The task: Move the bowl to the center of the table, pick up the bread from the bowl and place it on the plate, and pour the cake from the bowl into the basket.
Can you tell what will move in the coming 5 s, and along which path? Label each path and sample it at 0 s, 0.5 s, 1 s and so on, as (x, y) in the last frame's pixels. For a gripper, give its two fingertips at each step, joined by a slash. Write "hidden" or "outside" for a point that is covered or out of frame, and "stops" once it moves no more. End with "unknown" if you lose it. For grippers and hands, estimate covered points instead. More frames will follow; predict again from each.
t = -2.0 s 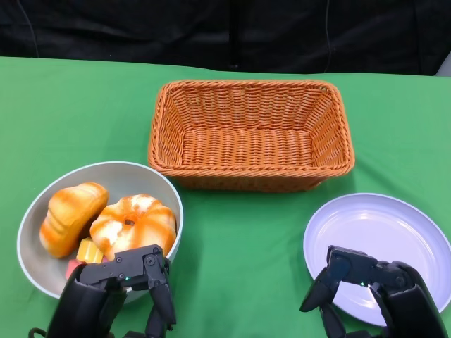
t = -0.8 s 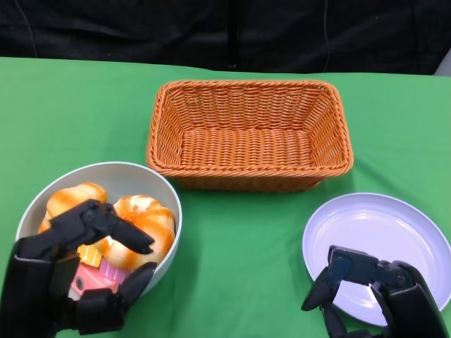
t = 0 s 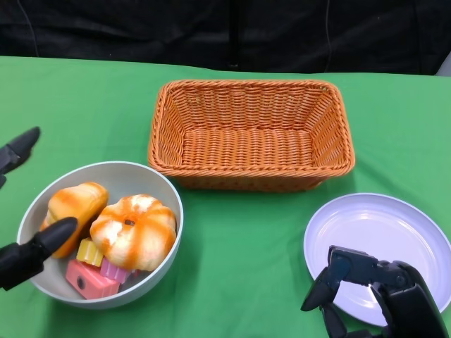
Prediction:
pale grey-blue bowl: (100, 234) (100, 234) (100, 234) (110, 234) (142, 238) (184, 244) (218, 249) (239, 254) (251, 256) stops
oblong croissant bread: (72, 218) (72, 218) (72, 218) (80, 218) (108, 221) (148, 228) (180, 234) (199, 237) (210, 240) (211, 241) (219, 230)
ring-shaped bread: (133, 232) (133, 232) (133, 232) (143, 232) (173, 236) (215, 240) (248, 245) (268, 250) (280, 253) stops
salmon pink cake slice: (92, 280) (92, 280) (92, 280) (101, 280) (130, 284) (173, 291) (206, 297) (226, 301) (237, 305) stops
yellow cake slice: (89, 253) (89, 253) (89, 253) (100, 252) (129, 256) (172, 263) (205, 268) (225, 272) (236, 274) stops
magenta striped cake slice: (116, 268) (116, 268) (116, 268) (126, 268) (156, 272) (199, 278) (233, 283) (252, 288) (263, 290) stops
chocolate cake slice: (90, 231) (90, 231) (90, 231) (100, 231) (130, 234) (172, 239) (206, 244) (225, 248) (236, 248) hidden hidden
left black robot gripper: (75, 220)/(38, 130) (53, 218)/(12, 142) (59, 219)/(28, 173) (59, 210)/(44, 189) (75, 204)/(73, 194) (112, 211)/(115, 201) (147, 216)/(147, 208) (166, 222)/(166, 212) (177, 227)/(177, 215) (175, 232)/(169, 216) (164, 226)/(152, 208)
right black robot gripper: (323, 303)/(302, 310) (324, 303)/(302, 310) (325, 304)/(302, 311) (319, 293)/(297, 295) (297, 281)/(278, 254) (263, 274)/(246, 220) (239, 270)/(220, 209) (229, 265)/(208, 204) (225, 259)/(201, 199) (223, 253)/(198, 204) (235, 246)/(210, 210)

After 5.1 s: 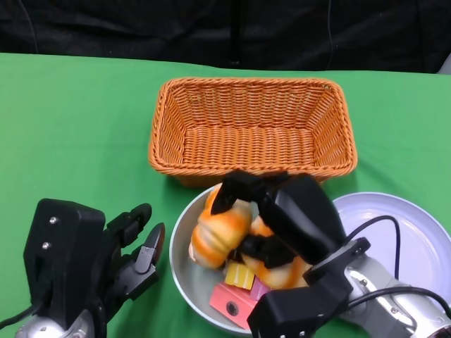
oblong croissant bread: (221, 227) (261, 202) (326, 192) (375, 188) (393, 196) (390, 220) (359, 233) (358, 235) (365, 233) (368, 233) (369, 233)
right black robot gripper: (238, 245)/(213, 211) (279, 226)/(258, 185) (343, 220)/(322, 177) (390, 217)/(371, 174) (404, 220)/(388, 179) (403, 242)/(385, 199) (394, 268)/(374, 203) (357, 272)/(337, 194) (314, 271)/(295, 180) (281, 286)/(250, 207) (277, 298)/(245, 233)

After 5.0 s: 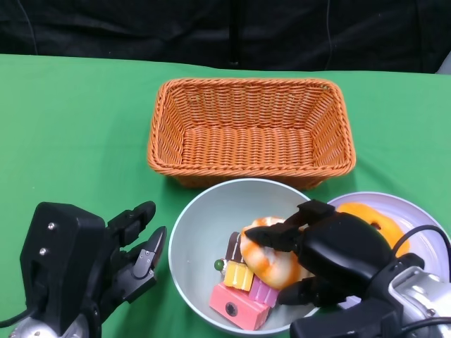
pale grey-blue bowl: (254, 257) (254, 257) (254, 257) (254, 257) (254, 257) (254, 257) (254, 257) (254, 257) (254, 257) (252, 256) (241, 251)
ring-shaped bread: (281, 255) (281, 258) (285, 246) (284, 213) (326, 185) (388, 193) (404, 231) (404, 253) (407, 259) (409, 263) (409, 262)
salmon pink cake slice: (239, 306) (240, 308) (245, 303) (246, 302) (246, 302) (246, 302) (246, 302) (246, 302) (246, 302) (245, 301) (241, 296)
yellow cake slice: (238, 275) (238, 277) (221, 275) (236, 261) (236, 261) (236, 261) (236, 261) (236, 261) (236, 261) (234, 260) (224, 257)
magenta striped cake slice: (266, 291) (266, 292) (252, 275) (263, 275) (263, 275) (263, 275) (263, 275) (263, 275) (263, 275) (261, 273) (253, 266)
chocolate cake slice: (238, 249) (238, 249) (228, 248) (247, 240) (247, 240) (247, 240) (247, 240) (247, 240) (247, 240) (244, 239) (232, 236)
left black robot gripper: (165, 227)/(153, 204) (168, 227)/(156, 202) (169, 227)/(149, 179) (168, 257)/(162, 173) (170, 292)/(197, 200) (165, 313)/(209, 233) (170, 322)/(220, 252) (167, 322)/(219, 256) (162, 324)/(221, 271) (159, 325)/(221, 284) (163, 318)/(212, 286)
right black robot gripper: (277, 298)/(245, 233) (268, 280)/(245, 247) (272, 263)/(255, 233) (285, 226)/(268, 192) (328, 203)/(315, 167) (379, 219)/(360, 186) (396, 251)/(370, 218) (394, 281)/(363, 225) (367, 273)/(352, 192) (350, 270)/(346, 177) (369, 286)/(358, 234)

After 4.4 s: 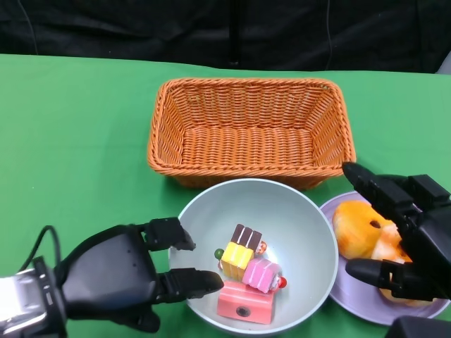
pale grey-blue bowl: (254, 257) (243, 252) (232, 247) (225, 240) (235, 225) (269, 172) (276, 101) (249, 75) (206, 96) (203, 106) (211, 80)
salmon pink cake slice: (246, 302) (242, 297) (237, 292) (234, 287) hidden hidden hidden hidden hidden hidden hidden
yellow cake slice: (236, 261) (226, 258) (216, 255) (210, 250) (218, 238) (243, 176) hidden hidden hidden hidden (204, 158)
magenta striped cake slice: (263, 275) (254, 268) (246, 261) (241, 251) (249, 230) (269, 160) hidden hidden hidden hidden (228, 156)
chocolate cake slice: (247, 240) (235, 236) (222, 233) (213, 227) (216, 212) (238, 161) hidden hidden hidden hidden (204, 173)
left black robot gripper: (158, 327)/(223, 284) (162, 320)/(214, 286) (166, 313)/(205, 288) (172, 307)/(198, 285) (186, 304)/(203, 258) (230, 241)/(227, 176) (253, 155)/(229, 95) (231, 102)/(199, 71) (184, 95)/(162, 92) (173, 96)/(162, 109) (185, 77)/(168, 85)
right black robot gripper: (346, 267)/(343, 165) (365, 283)/(356, 222) (385, 300)/(368, 279) (399, 312)/(377, 324) (394, 310)/(371, 321) (389, 312)/(365, 325) (387, 318)/(363, 330) (386, 319)/(361, 331) stops

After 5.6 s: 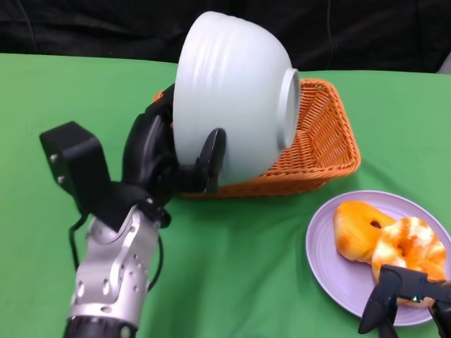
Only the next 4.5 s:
pale grey-blue bowl: (234, 100) (238, 165) (225, 214) (217, 232) (208, 240) (198, 240) (185, 242) stops
left black robot gripper: (221, 130)/(187, 92) (213, 223)/(214, 161) (188, 282)/(214, 232) (177, 303)/(207, 272) (171, 311)/(197, 293) (163, 317)/(195, 299) (150, 327)/(213, 296) (142, 327)/(223, 268) (153, 299)/(205, 271) (163, 271)/(187, 275)
right black robot gripper: (383, 320)/(359, 332) (379, 318)/(355, 330) (372, 315)/(349, 327) (361, 311)/(338, 323) (341, 303)/(318, 314) (319, 292)/(298, 304) (318, 292)/(297, 304) (322, 291)/(302, 303) (324, 295)/(303, 306) (325, 298)/(304, 309)

